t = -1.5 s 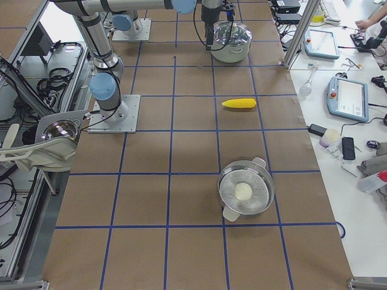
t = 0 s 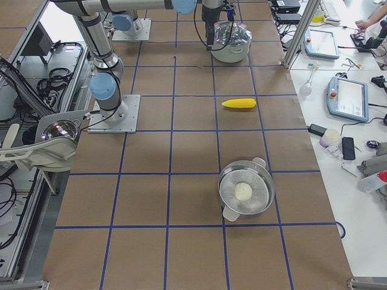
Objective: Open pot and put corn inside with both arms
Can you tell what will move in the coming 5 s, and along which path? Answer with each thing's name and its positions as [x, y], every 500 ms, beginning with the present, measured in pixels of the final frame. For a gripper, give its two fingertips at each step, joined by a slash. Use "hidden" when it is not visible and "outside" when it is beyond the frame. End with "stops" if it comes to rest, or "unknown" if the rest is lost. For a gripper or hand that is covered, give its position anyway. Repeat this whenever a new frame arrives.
yellow corn cob: [239, 103] [239, 103] [239, 103] [239, 103] [239, 103] [239, 103] [239, 103] [239, 103] [249, 96] [254, 87] [254, 78]
glass pot lid: [232, 32] [232, 32] [232, 32] [232, 32] hidden [232, 32] [232, 32] [232, 32] [232, 32] [231, 28] [231, 19]
right gripper: [209, 50]/[209, 47] [215, 56]/[215, 52] [221, 61]/[221, 57] [227, 66]/[227, 62] [240, 83]/[240, 78] [246, 98]/[246, 92] [245, 104]/[244, 98] [242, 107]/[241, 101] [250, 100]/[250, 94] [256, 90]/[255, 85] [255, 81]/[254, 76]
left gripper: outside outside outside outside outside outside outside [233, 27]/[233, 24] [234, 28]/[233, 25] [234, 24]/[233, 21] [234, 15]/[233, 12]

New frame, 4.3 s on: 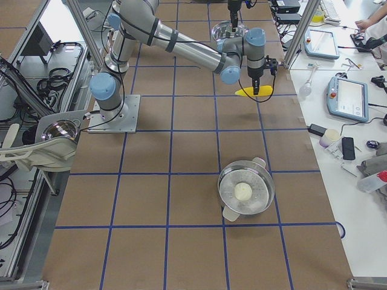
yellow corn cob: [255, 91] [254, 82] [254, 73] [250, 58] [243, 38] [238, 33] [235, 37] [231, 41] stops
glass pot lid: [232, 32] [231, 23] [231, 14] hidden hidden hidden hidden [211, 16] [210, 18] stops
right gripper: [256, 95]/[255, 89] [255, 86]/[255, 80] [255, 76]/[254, 71] [251, 61]/[250, 56] [244, 41]/[243, 36] [241, 32]/[240, 28] [240, 31]/[239, 26] [239, 29]/[238, 25] [238, 29]/[237, 25] [227, 35]/[227, 31] [215, 43]/[215, 39]
left gripper: [234, 28]/[233, 25] [234, 19]/[233, 17] [234, 10]/[233, 8] outside outside outside outside [213, 13]/[213, 11] [213, 15]/[213, 13] stops

